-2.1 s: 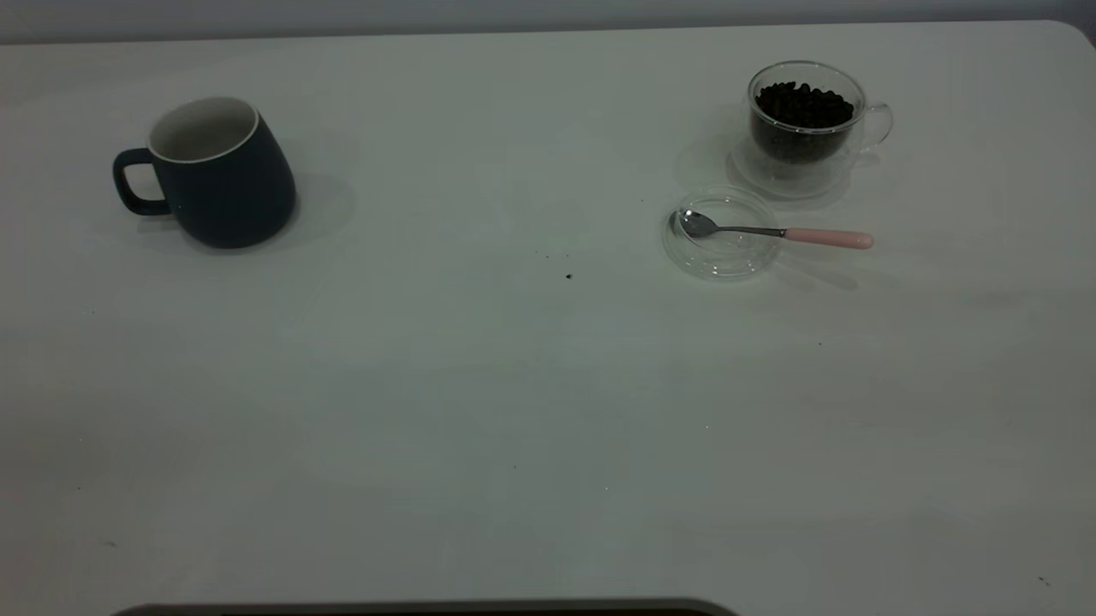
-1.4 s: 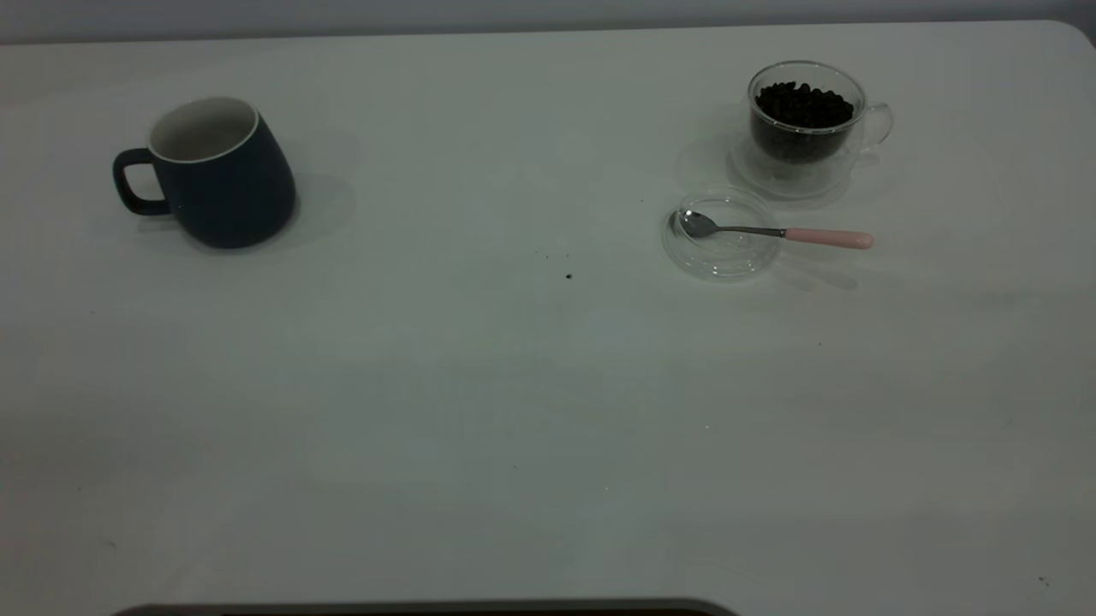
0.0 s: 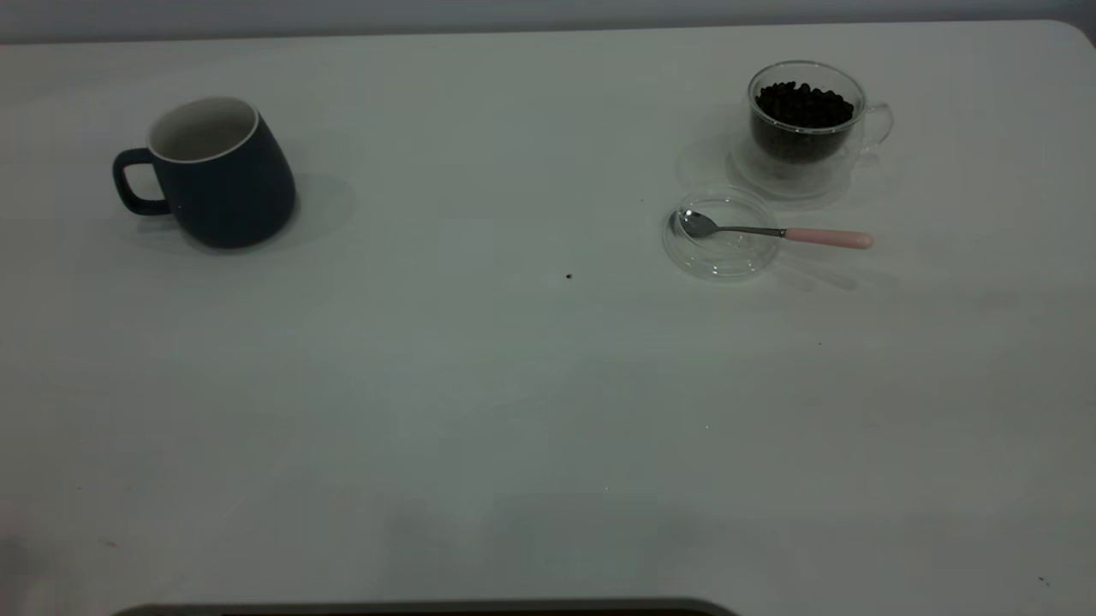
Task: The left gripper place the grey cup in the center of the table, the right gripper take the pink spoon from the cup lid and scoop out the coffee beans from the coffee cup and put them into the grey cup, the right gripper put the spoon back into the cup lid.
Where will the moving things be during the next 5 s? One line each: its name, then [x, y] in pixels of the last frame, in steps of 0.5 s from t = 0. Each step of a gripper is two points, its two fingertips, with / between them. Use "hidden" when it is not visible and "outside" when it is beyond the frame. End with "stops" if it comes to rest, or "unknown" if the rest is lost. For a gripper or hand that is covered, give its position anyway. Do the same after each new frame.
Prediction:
dark grey mug: [212, 173] [212, 173] [212, 173] [272, 171] [350, 170] [428, 168] [477, 175] stops
robot's left gripper: outside outside outside/[35, 89] [92, 128]/[109, 177] [194, 134]/[202, 186] [362, 124]/[362, 181] [378, 38]/[391, 101] outside outside outside outside

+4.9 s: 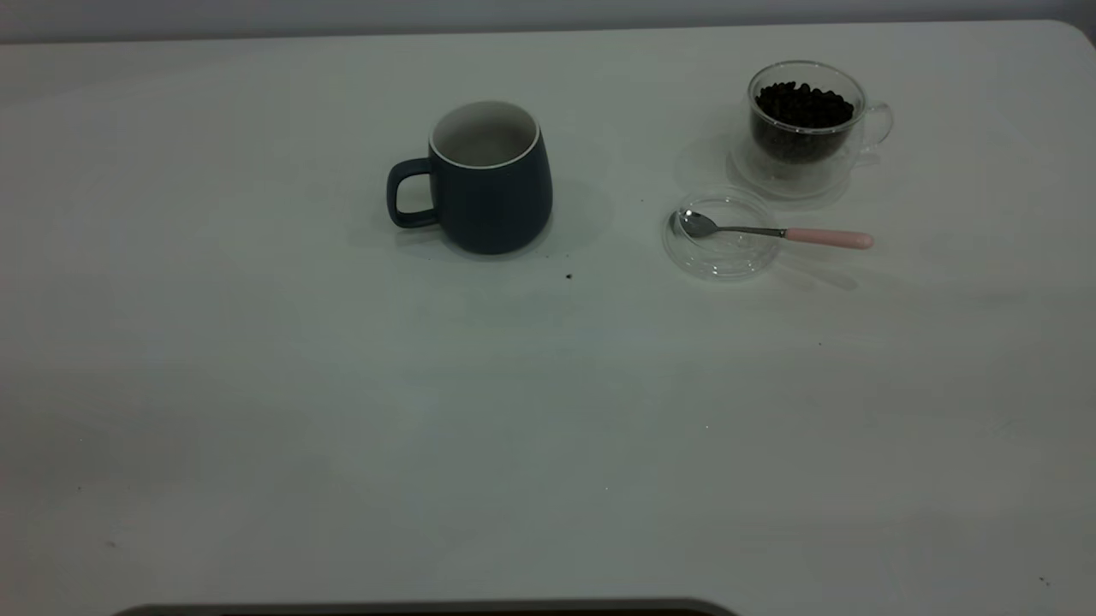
robot's right gripper: outside outside outside outside outside outside outside [1035, 26]/outside [957, 88]/[1003, 149] [896, 185]/[932, 242] [844, 213]/[874, 267]

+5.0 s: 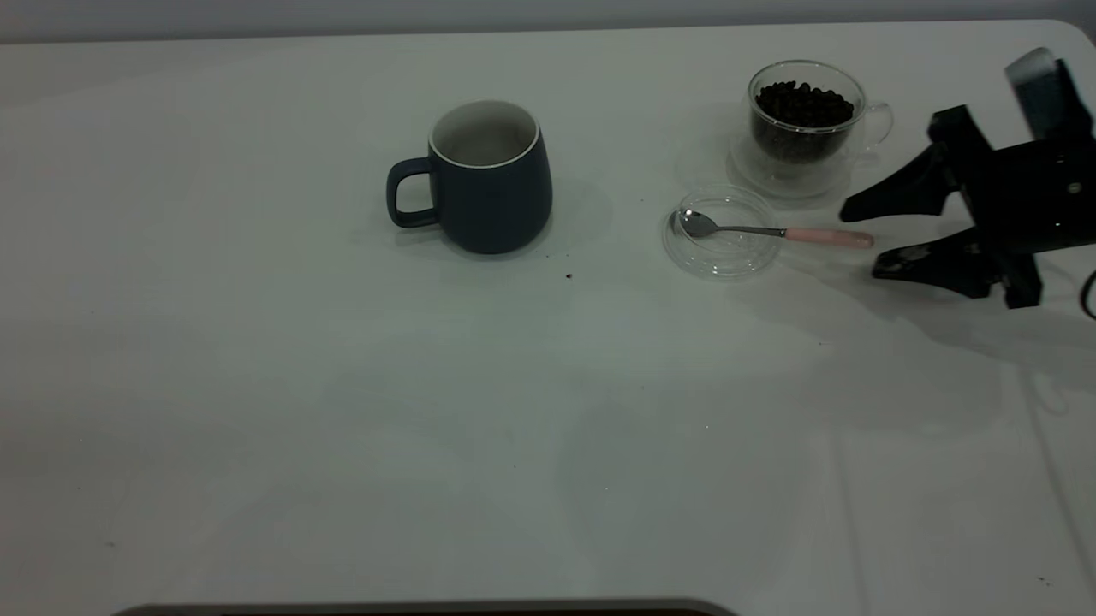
pink-handled spoon: [776, 231] [775, 231] [765, 219] [755, 210] [743, 198] [757, 183] [852, 86] [892, 67] [880, 79] [873, 82] [877, 92]
clear glass lid: [723, 236] [722, 236] [712, 232] [704, 229] [697, 228] [683, 231] stops
robot's right gripper: [850, 212]/[880, 266] [800, 201]/[830, 252] [791, 191]/[819, 240] [793, 169]/[816, 210] [791, 171]/[799, 186] [813, 156]/[819, 166] outside/[922, 0] [948, 32]/[958, 37] [921, 47]/[930, 53] [925, 58]/[932, 68] [937, 76]/[940, 88]

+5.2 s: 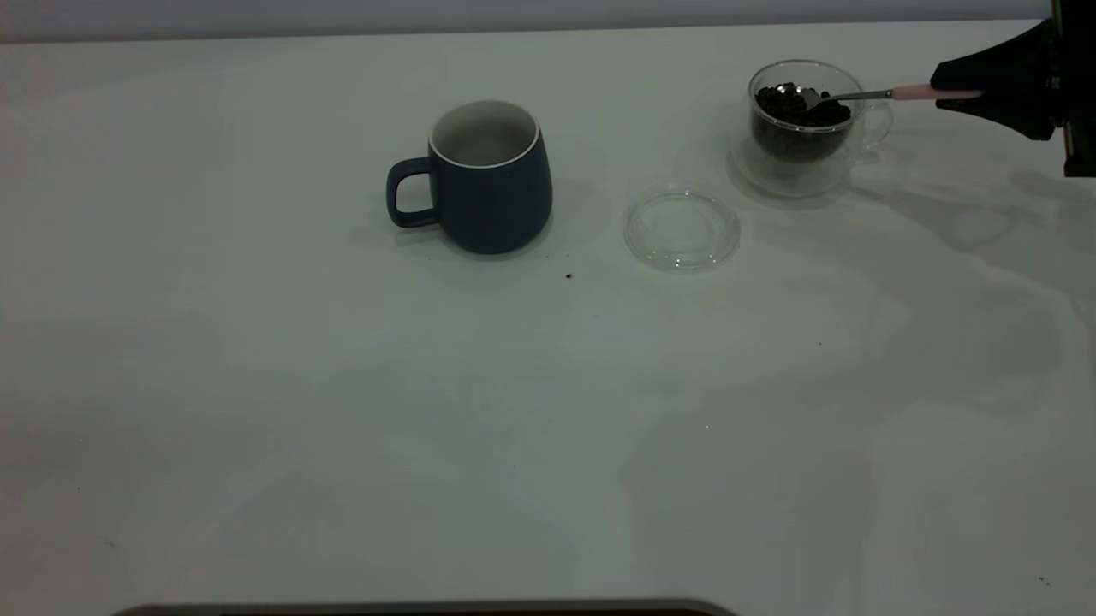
pink-handled spoon: [879, 96] [823, 98] [767, 101] [704, 101] [609, 93] [586, 101] [649, 129] [729, 159] [756, 181] [742, 195] [728, 209]
robot's right gripper: [941, 83]/[943, 95] [954, 68]/[954, 80] [900, 71]/[900, 84] [762, 95]/[764, 108] [669, 67]/[672, 80] [645, 79]/[650, 83] outside [846, 95]/[850, 108] [817, 178]/[821, 189] [809, 192]/[814, 202] [781, 189]/[786, 199]

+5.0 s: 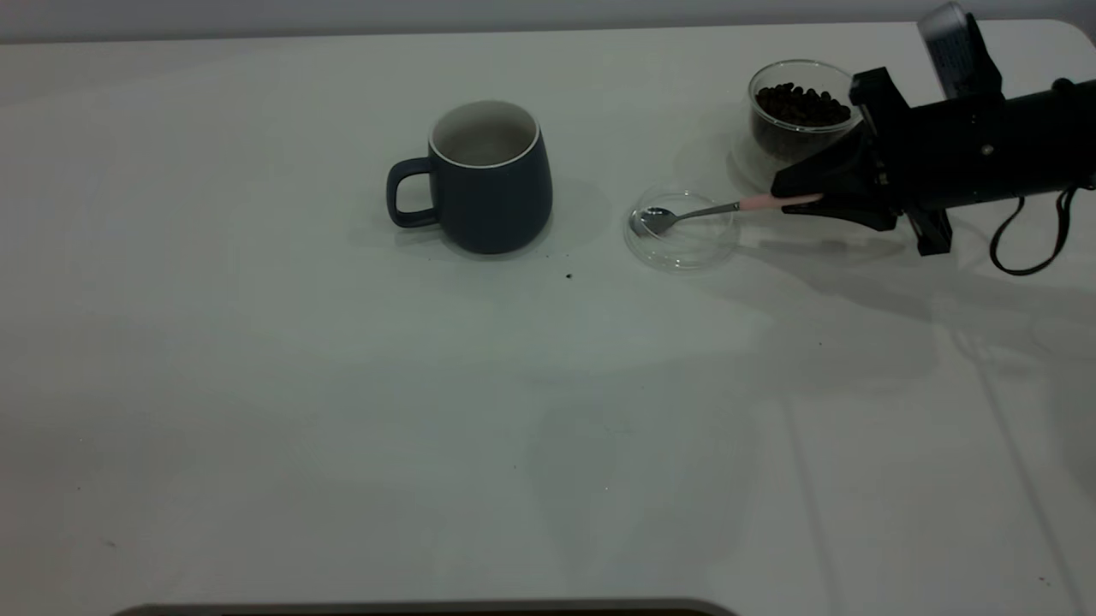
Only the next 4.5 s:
robot's right gripper: [781, 189]/[786, 199] [780, 194]/[795, 216] [794, 194]/[831, 239] [980, 13]/[1044, 55] outside outside outside outside outside outside

